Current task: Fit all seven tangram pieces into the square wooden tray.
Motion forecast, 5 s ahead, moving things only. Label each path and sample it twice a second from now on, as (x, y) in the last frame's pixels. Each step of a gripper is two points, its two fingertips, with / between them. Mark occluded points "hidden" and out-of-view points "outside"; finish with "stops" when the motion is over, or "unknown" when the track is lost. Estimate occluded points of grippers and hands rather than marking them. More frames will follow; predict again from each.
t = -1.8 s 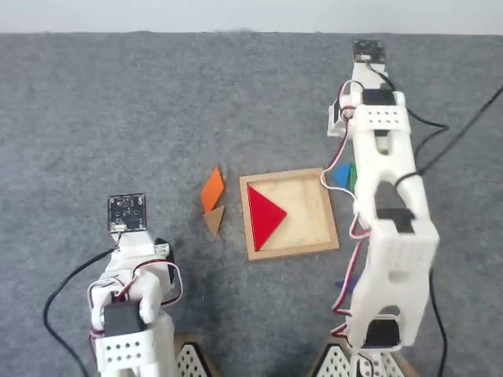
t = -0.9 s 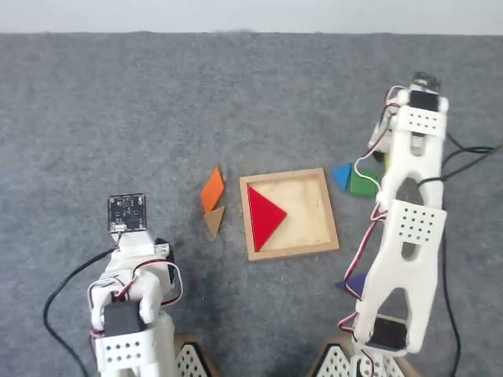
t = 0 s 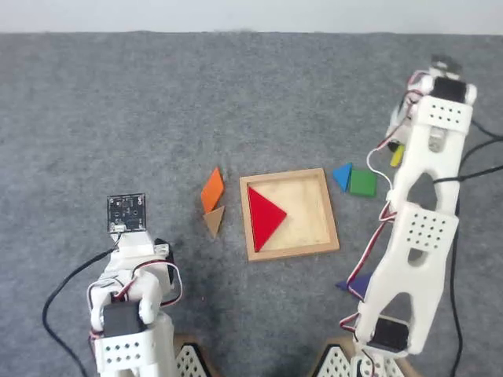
large yellow triangle: (402, 139) (308, 163) (300, 171) (293, 180) (285, 188) (290, 195) (295, 203) (294, 222) (292, 231) stops
right gripper: (393, 148)/(409, 148) (305, 174)/(317, 166) (297, 182)/(310, 174) (289, 191)/(302, 182) (281, 199)/(294, 191) (286, 205)/(299, 197) (291, 212)/(303, 203) (296, 229)/(300, 216) (299, 236)/(298, 221) (301, 240)/(299, 225) (303, 237)/(300, 217)

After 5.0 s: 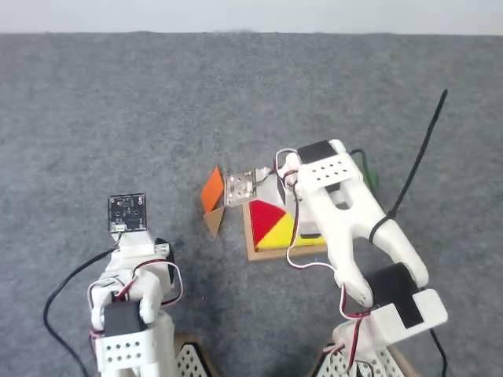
orange parallelogram: (212, 190) (212, 190) (212, 190) (212, 190) (212, 190) (212, 190) (212, 190) (212, 190) (212, 188) (212, 175) (222, 167)
left gripper: (135, 245)/(160, 240) (135, 245)/(160, 240) (135, 245)/(160, 240) (135, 245)/(160, 240) (136, 239)/(161, 237) (134, 210)/(157, 221) (189, 177)/(211, 188) (201, 183)/(224, 193) (202, 184)/(226, 195) (205, 171)/(222, 182) (235, 163)/(243, 180)
right gripper: (303, 237)/(300, 217) (294, 229)/(297, 209) (322, 224)/(338, 210) (328, 236)/(347, 225) (338, 238)/(358, 229) (364, 248)/(385, 243) (373, 262)/(394, 258) stops

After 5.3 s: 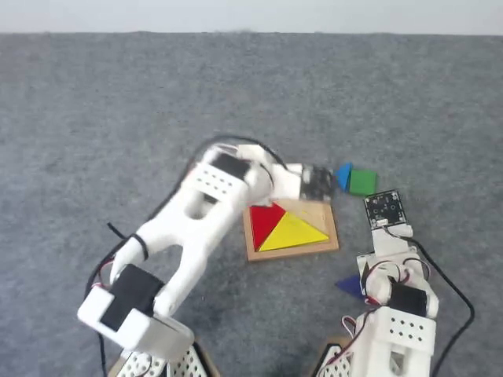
orange parallelogram: hidden (289, 178) (285, 182) (281, 185) hidden hidden (281, 188) stops
left gripper: (265, 167)/(263, 185) (281, 171)/(277, 189) (279, 174)/(275, 192) (277, 177)/(274, 196) (276, 177)/(274, 196) (276, 174)/(274, 199) (252, 148)/(254, 173) (210, 136)/(230, 158) (183, 190)/(214, 203) (184, 210)/(212, 221) (186, 231)/(210, 239)
right gripper: (370, 263)/(391, 259) (369, 263)/(391, 259) (369, 263)/(391, 259) (369, 263)/(391, 259) (369, 263)/(391, 259) (369, 263)/(391, 259) (369, 263)/(391, 259) (369, 263)/(391, 259) (368, 259)/(389, 255) (359, 237)/(379, 232) (351, 215)/(370, 209)

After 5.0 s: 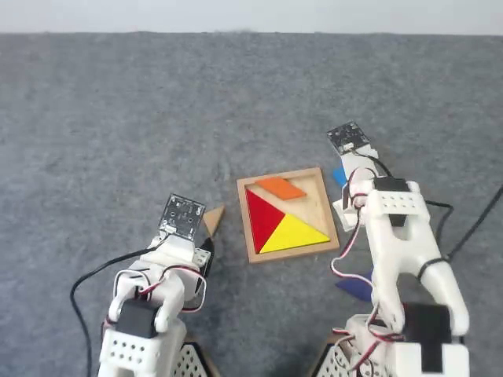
left gripper: (186, 231)/(210, 239) (186, 231)/(210, 239) (186, 231)/(210, 239) (186, 231)/(210, 239) (186, 231)/(210, 239) (186, 231)/(210, 239) (186, 231)/(210, 239) (177, 225)/(201, 235) (168, 220)/(193, 231) (189, 200)/(214, 212) (200, 215)/(222, 229)
right gripper: (351, 215)/(370, 209) (334, 193)/(352, 185) (302, 185)/(316, 179) (283, 182)/(295, 176) (302, 168)/(316, 163) (340, 205)/(354, 200) (340, 223)/(354, 218) (353, 236)/(368, 233) (367, 250)/(382, 247) stops

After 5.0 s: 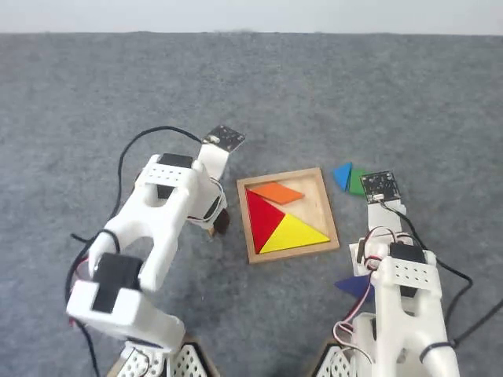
small tan triangle: (213, 219) (213, 219) (213, 219) (213, 219) (213, 219) (218, 215) (243, 194) (283, 200) (288, 201) (294, 207) (294, 207)
left gripper: (200, 215)/(222, 229) (203, 215)/(221, 227) (204, 215)/(221, 226) (204, 215)/(222, 227) (204, 215)/(222, 227) (210, 211)/(226, 221) (235, 189)/(250, 198) (275, 198)/(291, 202) (281, 201)/(298, 201) (289, 201)/(321, 197) (236, 123)/(266, 112)

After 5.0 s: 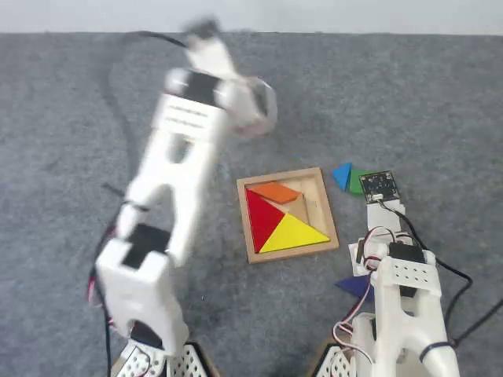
large yellow triangle: (292, 235) (292, 235) (292, 235) (292, 235) (291, 235) (291, 235) (291, 235) (285, 238) (278, 241) (273, 244) (272, 244)
orange parallelogram: (274, 192) (274, 192) (274, 192) (274, 191) (273, 190) (273, 190) (273, 190) (268, 193) (261, 196) (255, 199) (255, 198)
small tan triangle: (294, 207) (294, 207) (293, 207) (292, 207) (288, 206) (286, 205) (287, 206) (281, 208) (274, 211) (268, 214) (267, 214)
square wooden tray: (288, 215) (288, 215) (288, 215) (288, 215) (287, 215) (287, 215) (287, 215) (281, 218) (274, 221) (269, 223) (268, 224)
large red triangle: (263, 218) (263, 218) (263, 218) (263, 218) (262, 218) (262, 218) (262, 218) (256, 221) (249, 224) (243, 226) (243, 227)
left gripper: (236, 123)/(266, 112) (123, 107)/(154, 97) (121, 141)/(149, 133) (119, 176)/(145, 169) (119, 183)/(144, 176) (122, 183)/(147, 176) (127, 183)/(153, 177) (128, 183)/(154, 177) (128, 183)/(154, 177) (129, 183)/(155, 177) (133, 182)/(160, 177)
right gripper: (365, 253)/(380, 251) (350, 209)/(365, 205) (330, 208)/(343, 203) (310, 207)/(322, 201) (294, 208)/(305, 202) (294, 208)/(305, 202) (304, 207)/(315, 201) (298, 209)/(310, 204) (289, 211)/(301, 207) (280, 215)/(293, 211) (275, 220)/(288, 215)

